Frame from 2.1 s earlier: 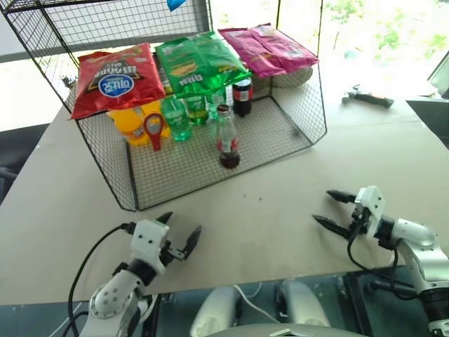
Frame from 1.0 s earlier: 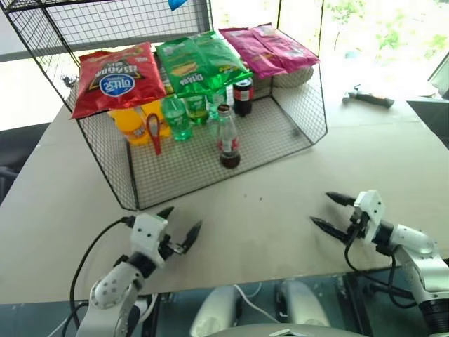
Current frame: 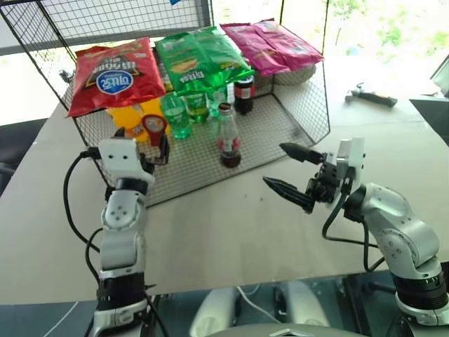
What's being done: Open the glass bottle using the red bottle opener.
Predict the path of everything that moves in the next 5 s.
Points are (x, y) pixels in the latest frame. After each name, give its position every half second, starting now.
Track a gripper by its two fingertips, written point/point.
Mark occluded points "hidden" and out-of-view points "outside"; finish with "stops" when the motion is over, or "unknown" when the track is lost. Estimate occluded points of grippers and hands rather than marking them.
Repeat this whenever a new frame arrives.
red bottle opener: (154, 129) (155, 128) (158, 128) (160, 128) (161, 128) (161, 122) (210, 149) (227, 149) (237, 151) (242, 155) (248, 158)
left gripper: (123, 127)/(163, 132) (143, 123)/(164, 126) (156, 124)/(163, 124) (162, 126)/(168, 126) (166, 124)/(172, 126) (166, 116)/(172, 118) (218, 145)/(223, 147) (237, 145)/(241, 147) (247, 148)/(251, 148) (252, 155)/(256, 155) (257, 158)/(261, 158)
right gripper: (279, 145)/(262, 177) (280, 144)/(263, 176) (284, 143)/(266, 175) (290, 144)/(273, 174) (290, 144)/(273, 173) (289, 142)/(271, 172) (276, 162)/(261, 187) (253, 173)/(240, 193) (241, 177)/(228, 192) (248, 169)/(233, 178) (252, 171)/(239, 182)

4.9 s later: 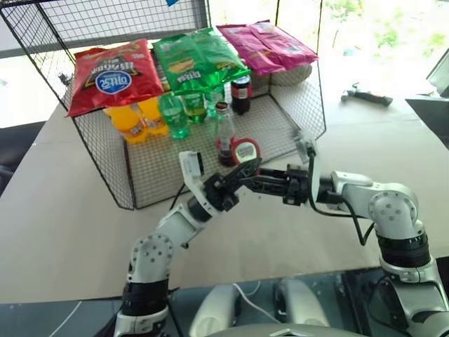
red bottle opener: (248, 158) (247, 157) (251, 161) (255, 164) (274, 154) (323, 119) (321, 114) (319, 113) (328, 103) (327, 98) (307, 109)
glass cola bottle: (225, 138) (227, 138) (227, 138) (227, 138) (227, 138) (227, 138) (224, 138) (229, 143) (234, 171) (235, 174) (234, 175)
red bottle cap: (221, 105) (222, 105) (223, 105) (223, 105) (222, 106) (222, 105) (220, 106) (225, 111) (232, 138) (232, 145) (230, 147)
left gripper: (257, 158)/(262, 159) (255, 156)/(260, 157) (250, 153)/(256, 155) (245, 150)/(251, 152) (231, 148)/(242, 153) (198, 136)/(228, 154) (214, 124)/(241, 138) (222, 131)/(248, 142) (230, 155)/(256, 171) (228, 145)/(260, 165) (233, 140)/(259, 160)
right gripper: (253, 170)/(239, 180) (251, 173)/(241, 190) (254, 177)/(246, 189) (257, 181)/(251, 189) (274, 173)/(270, 176) (321, 137)/(314, 138) (319, 131)/(311, 133) (317, 130)/(310, 131) (325, 121)/(318, 121) (324, 117)/(317, 117) (307, 121)/(301, 124)

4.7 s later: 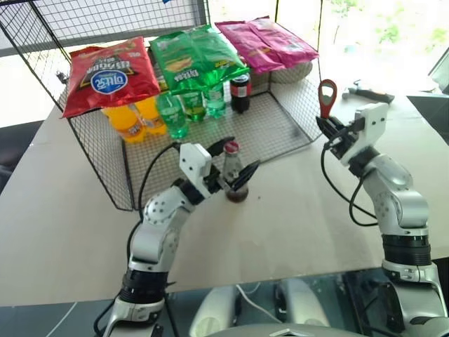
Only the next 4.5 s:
red bottle opener: (327, 97) (293, 117) (259, 136) (237, 148) (236, 148) (234, 147) (232, 145) (242, 141) (261, 135) (280, 129)
left gripper: (234, 138)/(260, 161) (232, 141)/(258, 160) (230, 144)/(255, 159) (228, 146)/(252, 158) (226, 147)/(250, 159) (226, 146)/(250, 158) (228, 146)/(252, 156) (227, 149)/(252, 161) (223, 155)/(250, 169) (220, 161)/(248, 178)
right gripper: (323, 116)/(316, 117) (296, 125)/(291, 128) (268, 134)/(265, 140) (250, 141)/(248, 148) (247, 143)/(246, 150) (246, 139)/(246, 146) (245, 131)/(245, 138) (254, 129)/(253, 136) (271, 131)/(269, 137) (288, 133)/(284, 138)

